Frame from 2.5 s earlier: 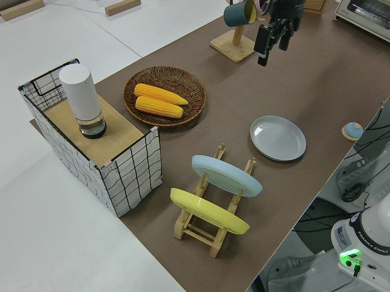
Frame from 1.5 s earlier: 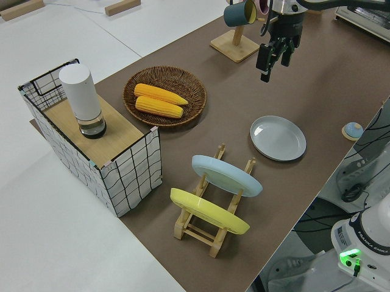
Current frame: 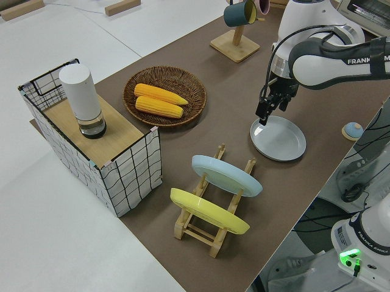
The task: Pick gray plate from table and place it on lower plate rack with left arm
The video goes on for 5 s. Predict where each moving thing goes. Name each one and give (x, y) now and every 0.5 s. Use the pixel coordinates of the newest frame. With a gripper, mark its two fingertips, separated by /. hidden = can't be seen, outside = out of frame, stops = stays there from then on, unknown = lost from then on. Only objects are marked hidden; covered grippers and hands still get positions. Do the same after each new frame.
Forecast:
gray plate: (278, 138) (278, 138) (278, 138) (278, 138) (278, 138) (278, 138) (277, 134) (276, 129) stops
black robot gripper: (262, 124)/(282, 110) (257, 126)/(278, 114) (252, 128)/(274, 117) (247, 130)/(269, 121) (243, 133)/(265, 124) (239, 136)/(261, 128) (243, 136)/(257, 130) (248, 136)/(254, 133) (249, 135)/(253, 133) (250, 135)/(254, 133) (252, 133)/(256, 130)

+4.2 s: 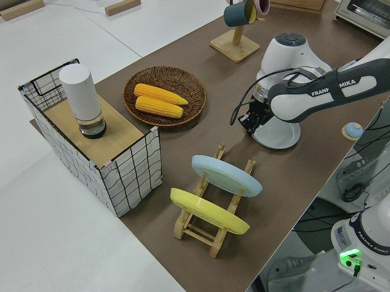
gray plate: (274, 128) (274, 128) (276, 126) (278, 123) (284, 114) (283, 117) (280, 121) (277, 125) (267, 128) (258, 132) (249, 135)
black robot gripper: (250, 135)/(253, 133) (250, 135)/(254, 133) (253, 131)/(257, 129) (256, 127)/(259, 124) (260, 118)/(263, 115) (261, 116)/(264, 113) (261, 116)/(264, 113) (261, 116)/(264, 113) (257, 118)/(260, 115) (253, 121)/(255, 118) (249, 124)/(251, 121)

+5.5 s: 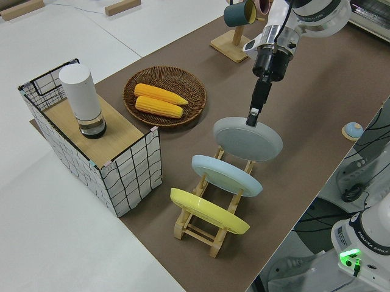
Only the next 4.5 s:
gray plate: (248, 139) (246, 142) (244, 146) (243, 147) stops
black robot gripper: (250, 126)/(252, 123) (249, 130)/(251, 127) (248, 134)/(250, 131) (250, 129)/(252, 123) (252, 121)/(255, 114) (253, 114)/(258, 105) (265, 84)/(273, 75) (277, 54)/(289, 43) (268, 43)/(285, 31) (258, 39)/(277, 25)

